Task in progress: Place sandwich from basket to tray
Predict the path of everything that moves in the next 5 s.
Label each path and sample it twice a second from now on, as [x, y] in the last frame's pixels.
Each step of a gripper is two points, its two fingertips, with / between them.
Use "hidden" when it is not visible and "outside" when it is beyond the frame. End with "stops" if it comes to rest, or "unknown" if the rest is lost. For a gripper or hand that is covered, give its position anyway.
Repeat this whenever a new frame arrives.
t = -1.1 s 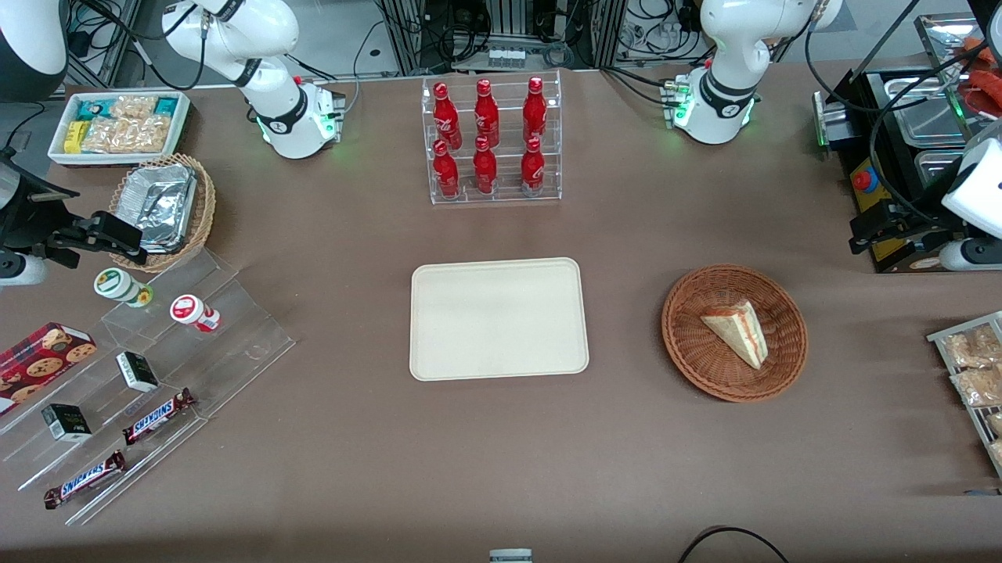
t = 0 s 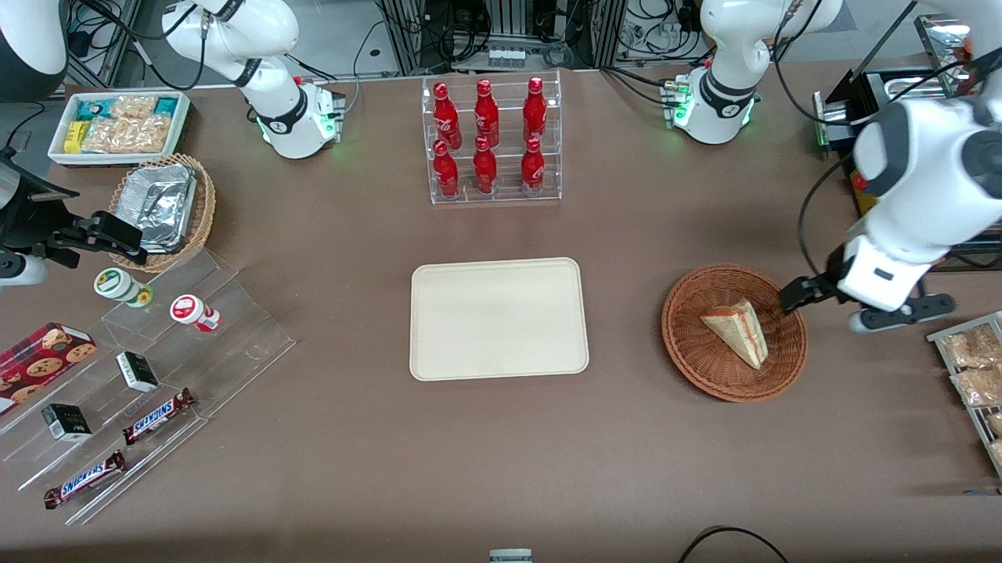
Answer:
triangular sandwich: [739, 330] [739, 330] [739, 330] [739, 330] [736, 325] [673, 308] [602, 308] [563, 309] [525, 309] [495, 310] [497, 313]
gripper: [785, 311]/[835, 299] [747, 322]/[785, 303] [731, 326]/[765, 306] [728, 328]/[748, 315] [746, 315]/[757, 309] [667, 286]/[675, 284] [593, 281]/[602, 280] [533, 283]/[541, 282] [496, 280]/[503, 280] [493, 297]/[500, 298] [492, 301]/[505, 302]

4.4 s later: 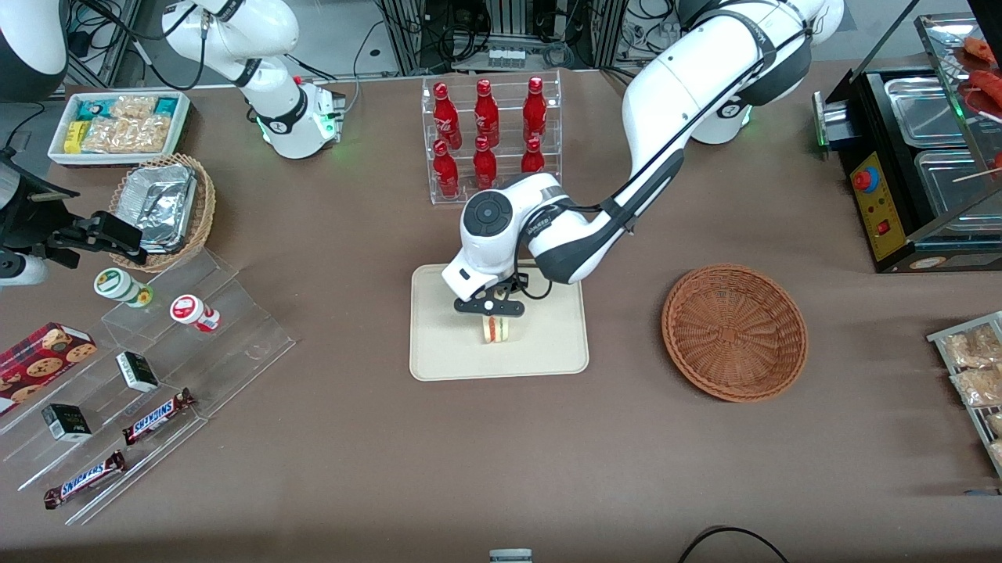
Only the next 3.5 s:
gripper: [492, 294]/[499, 294] [494, 301]/[503, 301] [479, 301]/[515, 303] [491, 290]/[538, 289] [590, 287]/[647, 277] [696, 277]/[756, 272] [770, 258]/[832, 258] [829, 243]/[892, 242]

